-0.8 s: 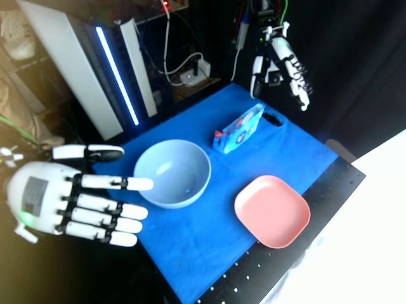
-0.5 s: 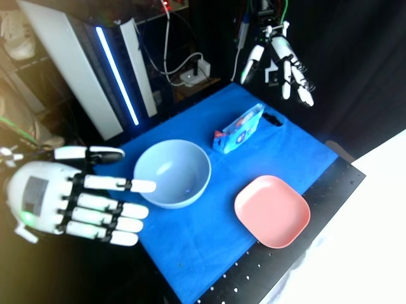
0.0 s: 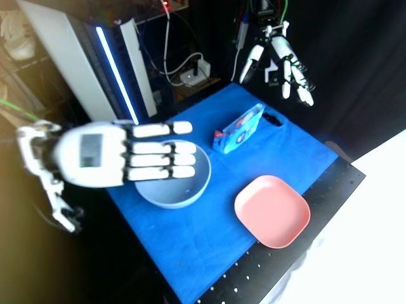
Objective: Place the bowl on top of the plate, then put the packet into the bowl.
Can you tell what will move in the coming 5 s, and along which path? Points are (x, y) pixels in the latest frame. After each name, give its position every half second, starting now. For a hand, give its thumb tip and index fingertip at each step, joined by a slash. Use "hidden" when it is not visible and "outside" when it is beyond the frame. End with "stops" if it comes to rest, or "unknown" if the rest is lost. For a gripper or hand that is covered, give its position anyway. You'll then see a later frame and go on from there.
light blue bowl: (173, 174) (177, 177) (181, 174) (186, 172) (170, 186) (183, 186) (222, 186) (257, 190) (279, 197) (285, 201) (282, 201)
left robot hand: (154, 131)/(192, 127) (153, 163)/(198, 169) (158, 165)/(193, 166) (162, 167)/(187, 162) (159, 172)/(187, 168) (169, 167)/(202, 161) (208, 168)/(233, 162) (241, 171)/(258, 166) (257, 176)/(273, 172) (255, 174)/(284, 173) (247, 167)/(289, 165)

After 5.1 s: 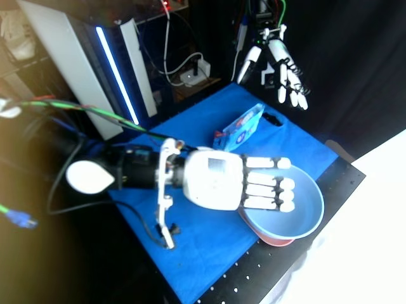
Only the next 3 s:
blue tissue packet: (239, 129) (239, 129) (257, 124) (275, 119) (287, 161) (282, 193) (281, 191)
left robot hand: (246, 166)/(290, 163) (204, 139)/(260, 154) (196, 147)/(246, 158) (189, 155)/(232, 163) (188, 158)/(228, 167) (185, 150)/(226, 169) (158, 148)/(189, 174)
right robot hand: (239, 83)/(282, 103) (228, 98)/(265, 121) (254, 96)/(279, 120) (280, 95)/(293, 118) (291, 144)/(301, 170) (268, 159)/(318, 200) (258, 111)/(311, 129)

